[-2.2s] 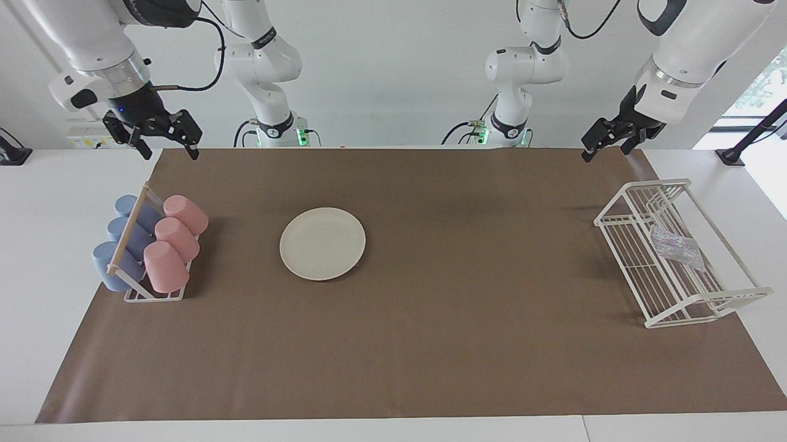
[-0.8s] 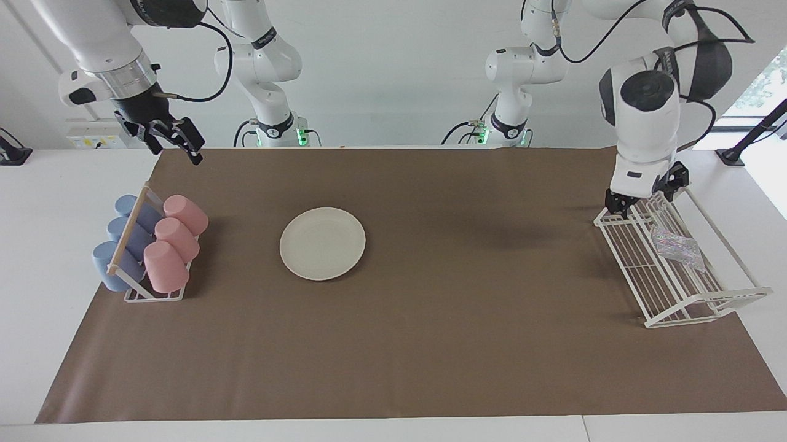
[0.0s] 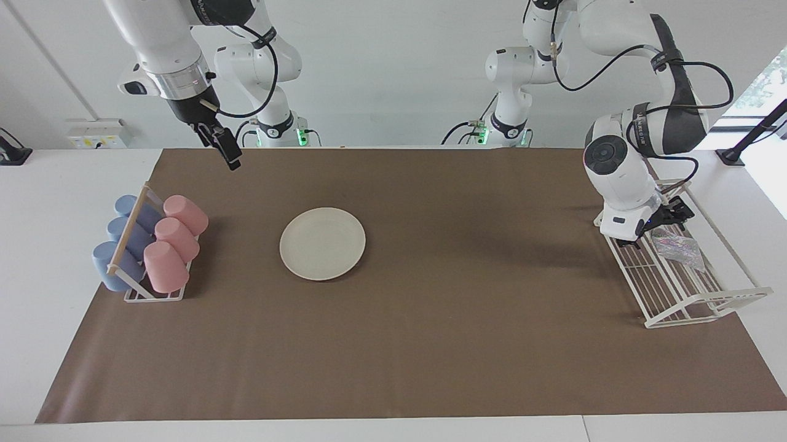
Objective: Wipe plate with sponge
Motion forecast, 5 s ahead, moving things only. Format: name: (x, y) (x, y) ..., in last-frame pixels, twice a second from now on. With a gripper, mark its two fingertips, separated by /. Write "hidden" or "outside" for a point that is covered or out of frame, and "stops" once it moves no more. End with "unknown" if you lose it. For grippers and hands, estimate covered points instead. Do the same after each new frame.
silver mesh sponge: (676, 247) (677, 247) (686, 251) (677, 239) (616, 219) (540, 197) (485, 181) (457, 173) (441, 169) stops
robot's left gripper: (640, 244)/(681, 226) (655, 244)/(676, 235) (666, 241)/(667, 240) (666, 226)/(668, 225) (600, 203)/(601, 203) (549, 184)/(550, 184) (494, 165)/(495, 166) (460, 157)/(460, 159) (452, 154)/(452, 155) stops
robot's right gripper: (211, 146)/(236, 168) (248, 139)/(263, 166) (270, 136)/(276, 164) (281, 137)/(282, 165) (311, 137)/(311, 164) (320, 136)/(319, 165) (355, 140)/(360, 171) (410, 152)/(424, 181) (418, 147)/(433, 176) (425, 148)/(441, 176) (422, 143)/(437, 171)

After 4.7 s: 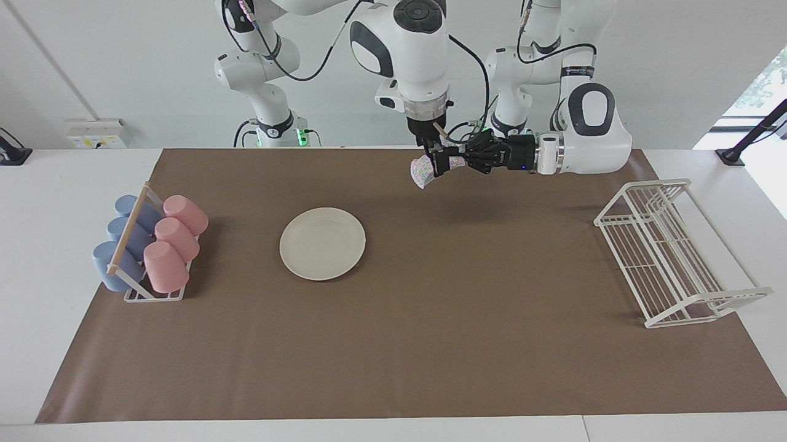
silver mesh sponge: (435, 168) (435, 168) (435, 168) (432, 164) (432, 163) (426, 163) (387, 190) (349, 217) (341, 224) (320, 235) (305, 238)
robot's left gripper: (449, 152)/(449, 153) (449, 152)/(449, 153) (449, 152)/(449, 153) (447, 150)/(447, 151) (446, 149)/(446, 151) (451, 140)/(452, 159) (480, 147)/(488, 168) (517, 147)/(539, 162) (568, 152)/(604, 158) (588, 148)/(630, 149) (581, 156)/(624, 157)
robot's right gripper: (424, 147)/(439, 175) (424, 146)/(439, 173) (424, 150)/(438, 176) (428, 158)/(434, 169) (429, 162)/(432, 166) (427, 160)/(428, 163) (387, 196)/(389, 199) (343, 222)/(345, 225) (337, 227)/(338, 230) (320, 236)/(321, 239) (301, 242)/(302, 245)

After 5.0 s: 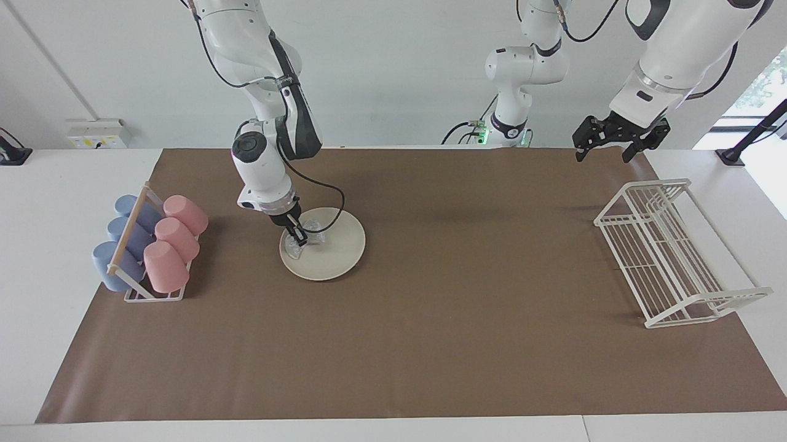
silver mesh sponge: (304, 238) (321, 237) (327, 238) (318, 242) (307, 246) (323, 244) (343, 236) (356, 232) (366, 212) (378, 192) (409, 174)
robot's left gripper: (581, 157)/(624, 157) (581, 165)/(623, 165) (577, 166)/(618, 165) (577, 164)/(617, 163) (577, 164)/(617, 163) (576, 164)/(616, 163) (575, 164)/(615, 162) (574, 166)/(613, 165) (556, 168)/(590, 170) (516, 163)/(539, 173) (454, 156)/(470, 171)
robot's right gripper: (301, 242)/(303, 245) (328, 240)/(329, 243) (339, 238)/(340, 240) (311, 248)/(313, 250) (303, 251)/(304, 253) (317, 248)/(318, 250) (340, 240)/(342, 243) (348, 238)/(349, 240) (363, 217)/(364, 220) (376, 196)/(377, 199) (410, 176)/(411, 179)

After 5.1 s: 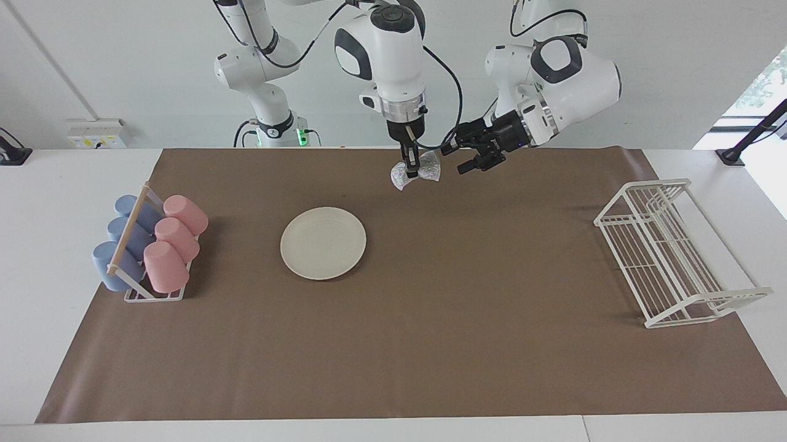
silver mesh sponge: (416, 171) (412, 172) (413, 172) (412, 174) (412, 174) (414, 177) (433, 187) (484, 198) (542, 207) (614, 202) (669, 213)
robot's left gripper: (444, 152)/(459, 170) (437, 150)/(447, 174) (426, 151)/(433, 176) (423, 158)/(425, 166) (423, 161)/(424, 163) (425, 162)/(425, 163) (440, 172)/(441, 174) (489, 183)/(490, 183) (539, 189)/(541, 189) (610, 181)/(612, 180) (666, 193)/(669, 192)
robot's right gripper: (412, 174)/(413, 177) (409, 176)/(410, 179) (411, 174)/(411, 177) (410, 176)/(410, 179) (410, 176)/(411, 179) (405, 171)/(408, 191) (358, 175)/(373, 200) (267, 166)/(303, 177) (194, 167)/(237, 170) (187, 168)/(230, 168) (180, 172)/(225, 170)

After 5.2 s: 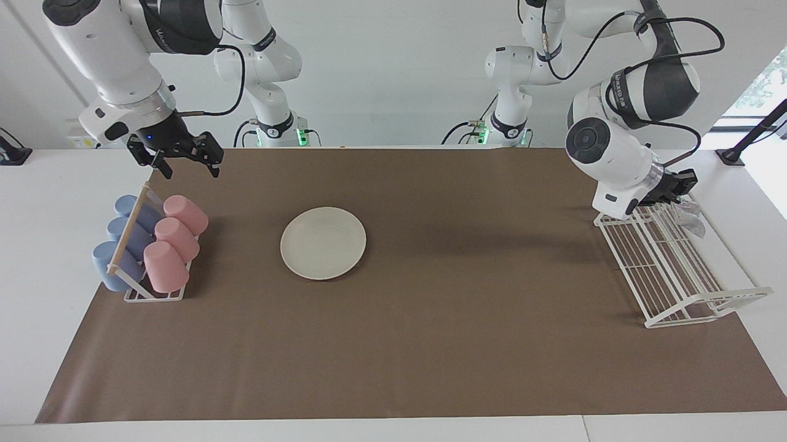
silver mesh sponge: (687, 217) (677, 234) stops
robot's left gripper: (674, 200)/(677, 199) (660, 221)/(663, 220) (656, 227)/(658, 226) (644, 235)/(668, 223) (633, 239)/(671, 218) (615, 224)/(653, 200) (614, 178)/(651, 165) (590, 144)/(629, 138) (588, 161)/(627, 156) stops
robot's right gripper: (172, 176)/(216, 175) (171, 179)/(215, 178) (149, 175)/(194, 175) (149, 175)/(194, 175) (142, 179)/(188, 179) stops

